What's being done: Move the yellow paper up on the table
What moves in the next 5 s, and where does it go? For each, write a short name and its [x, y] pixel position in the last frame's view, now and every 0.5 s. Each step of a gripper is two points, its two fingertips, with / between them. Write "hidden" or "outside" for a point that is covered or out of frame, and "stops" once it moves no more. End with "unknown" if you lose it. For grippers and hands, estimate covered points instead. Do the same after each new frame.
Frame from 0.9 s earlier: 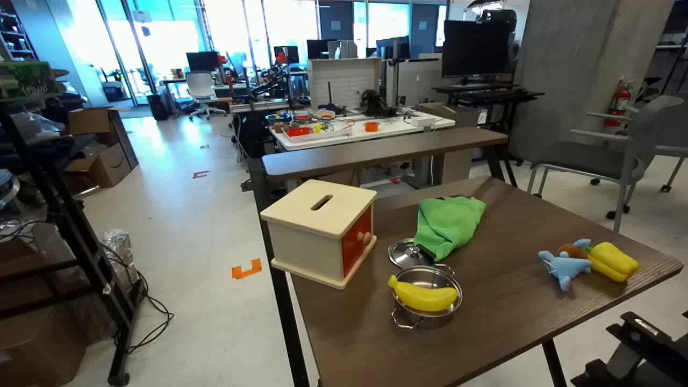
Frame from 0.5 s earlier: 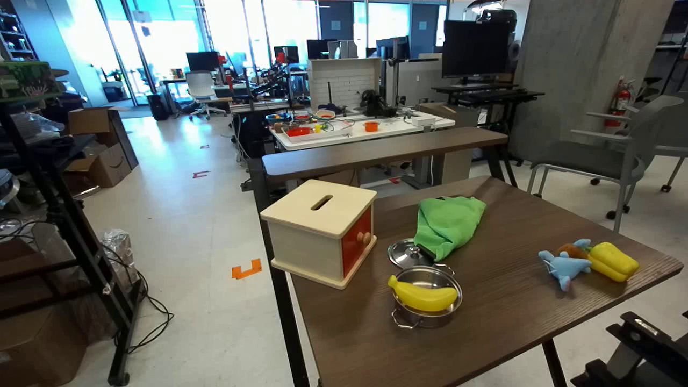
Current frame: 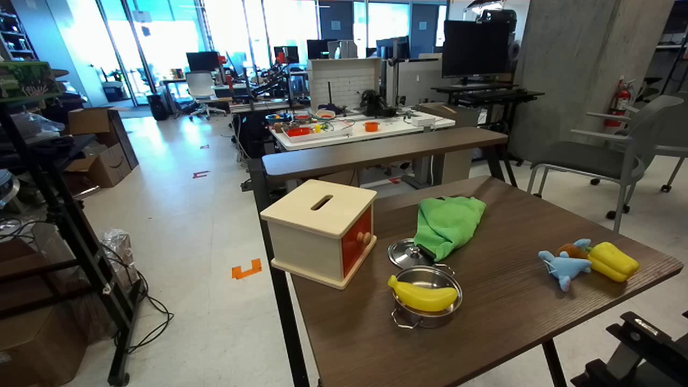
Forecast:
yellow toy bell pepper: [613, 261] [613, 261] [613, 261] [613, 261] [613, 261] [613, 261] [613, 261] [611, 254] [602, 222] [592, 167] [556, 172]
gripper: outside outside outside outside [681, 195]/[634, 203] [658, 232]/[612, 241] [644, 254]/[600, 262] [620, 259]/[598, 264] [612, 221]/[589, 222] [602, 169]/[579, 166] [565, 173]/[544, 170]

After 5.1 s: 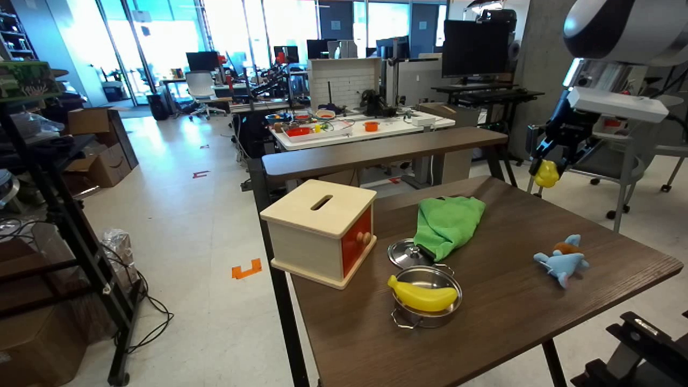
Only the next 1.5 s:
yellow toy bell pepper: [546, 174] [527, 188] [524, 191] [521, 193]
gripper: [556, 178]/[535, 175] [536, 193]/[516, 189] [536, 198]/[509, 193] [547, 188]/[508, 182]

